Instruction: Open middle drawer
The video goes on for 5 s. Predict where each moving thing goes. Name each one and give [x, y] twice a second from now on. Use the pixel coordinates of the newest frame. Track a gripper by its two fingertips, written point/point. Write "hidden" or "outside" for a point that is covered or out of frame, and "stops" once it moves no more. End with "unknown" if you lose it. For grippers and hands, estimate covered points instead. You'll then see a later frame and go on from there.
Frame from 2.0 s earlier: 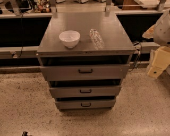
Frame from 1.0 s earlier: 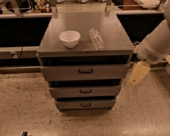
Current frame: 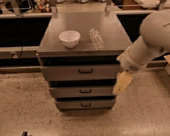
robot gripper: [117, 59]/[115, 94] [108, 68]/[106, 103] [103, 68]/[102, 101] [100, 77]/[97, 106] [100, 78]/[96, 107] [100, 80]/[96, 107] [101, 83]/[96, 109] [101, 85]/[97, 110] [100, 86]/[97, 111] [99, 84]/[98, 109] [100, 82]/[99, 105]

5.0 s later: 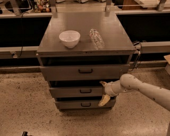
gray drawer with black handle: [85, 90] [85, 90] [85, 90] [85, 90] [85, 90] [85, 91] [85, 91] [85, 93] [86, 95] stops
robot gripper: [100, 82]/[99, 105] [101, 80]/[100, 104] [102, 81]/[101, 104] [101, 83]/[101, 103] [101, 84]/[100, 101] [101, 85]/[100, 100] [101, 86]/[100, 100] [100, 91]/[100, 101] [99, 95]/[99, 105] [99, 90]/[100, 108] [100, 87]/[102, 111]

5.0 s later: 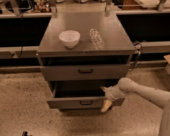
gray drawer with black handle: [86, 95] [86, 95] [86, 96] [86, 96] [86, 98] [86, 99] stops
robot gripper: [100, 87]/[102, 111] [100, 90]/[102, 113] [100, 94]/[102, 114] [100, 97]/[101, 113] [99, 97]/[102, 114] [99, 97]/[103, 115] [99, 93]/[103, 111] [99, 95]/[102, 104] [100, 96]/[100, 98] [98, 97]/[99, 99] [98, 100]/[98, 101]

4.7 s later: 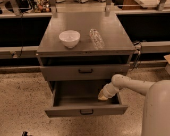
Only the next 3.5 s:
gray drawer with black handle: [86, 99] [86, 100] [86, 101] [86, 103] [87, 104] stops
robot gripper: [98, 98]/[99, 99] [98, 101]/[98, 103] [98, 105]/[98, 107] [97, 109]/[98, 110] [97, 111]/[97, 112] [96, 112]/[97, 114] [96, 114]/[97, 116] [98, 115]/[99, 116]

